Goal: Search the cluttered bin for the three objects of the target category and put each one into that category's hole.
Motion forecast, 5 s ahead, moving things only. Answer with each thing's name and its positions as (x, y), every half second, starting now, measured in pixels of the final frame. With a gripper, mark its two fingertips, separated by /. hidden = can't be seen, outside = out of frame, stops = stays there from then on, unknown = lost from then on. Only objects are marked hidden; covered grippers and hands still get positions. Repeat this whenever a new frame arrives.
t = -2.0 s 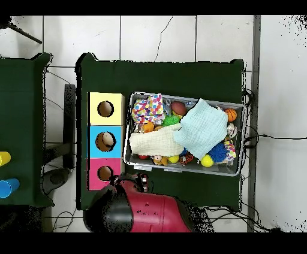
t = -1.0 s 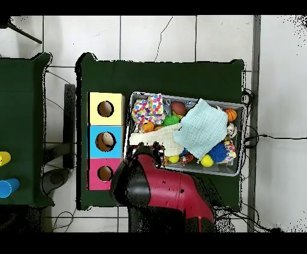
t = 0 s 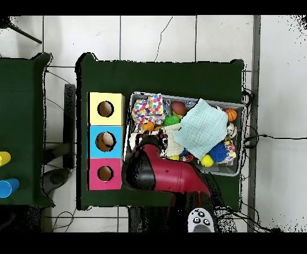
gripper: (152, 129)/(163, 129) (153, 126)/(163, 126) (154, 121)/(164, 122) (156, 107)/(166, 107) (158, 96)/(168, 97) (159, 88)/(170, 88) (157, 84)/(168, 85) (156, 85)/(166, 86) (150, 89)/(160, 90) (146, 99)/(155, 100) (147, 108)/(156, 109)

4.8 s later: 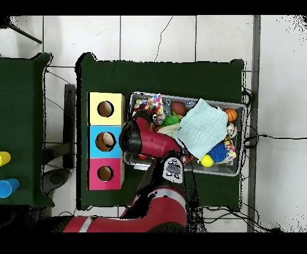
polka-dot cloth: (149, 110) (150, 112) (151, 113) (151, 112) (150, 110) (145, 115) (131, 127) (113, 138) (108, 144) (104, 148) (104, 149)
gripper: (147, 108)/(156, 109) (151, 110)/(157, 111) (157, 111)/(157, 111) (151, 110)/(151, 110) (155, 106)/(155, 106) (147, 115)/(147, 115) (130, 131)/(130, 131) (114, 139)/(114, 139) (107, 145)/(107, 145) (105, 146)/(105, 146) (110, 143)/(110, 143)

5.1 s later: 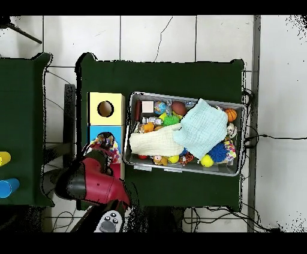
gripper: (110, 143)/(110, 143) (116, 138)/(116, 138) (108, 134)/(116, 137) (108, 135)/(116, 138) (103, 142)/(112, 146) (112, 141)/(112, 141) (113, 140)/(113, 140) (112, 145)/(112, 145) (110, 146)/(110, 146) stops

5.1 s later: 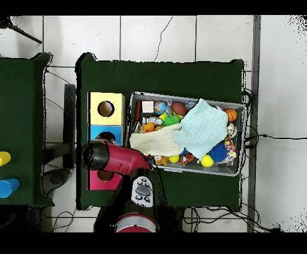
gripper: (109, 143)/(109, 143) (110, 133)/(110, 133) (113, 131)/(113, 131) (118, 134)/(118, 134) (114, 136)/(114, 136) (106, 135)/(106, 135) (100, 140)/(100, 140) (118, 137)/(118, 137) (142, 139)/(142, 139) (166, 145)/(166, 145) (176, 151)/(176, 151)

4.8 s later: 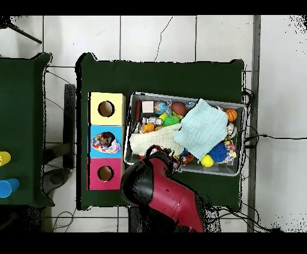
gripper: (172, 147)/(172, 147) (179, 154)/(179, 154) (184, 158)/(184, 158) (193, 162)/(193, 162) (200, 163)/(200, 163) (207, 162)/(207, 162) (209, 159)/(209, 159) (210, 154)/(210, 154) (215, 150)/(215, 150) (227, 141)/(227, 141) (231, 135)/(231, 135)

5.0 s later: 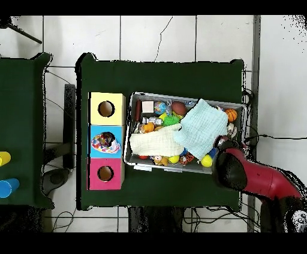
gripper: (231, 135)/(231, 135) (217, 135)/(217, 135) (211, 142)/(211, 142) (220, 147)/(220, 147) (225, 150)/(233, 153) (228, 148)/(237, 153) (226, 144)/(235, 149) (223, 150)/(231, 156) (226, 156)/(234, 162) (227, 159)/(234, 165) (225, 155)/(232, 161)

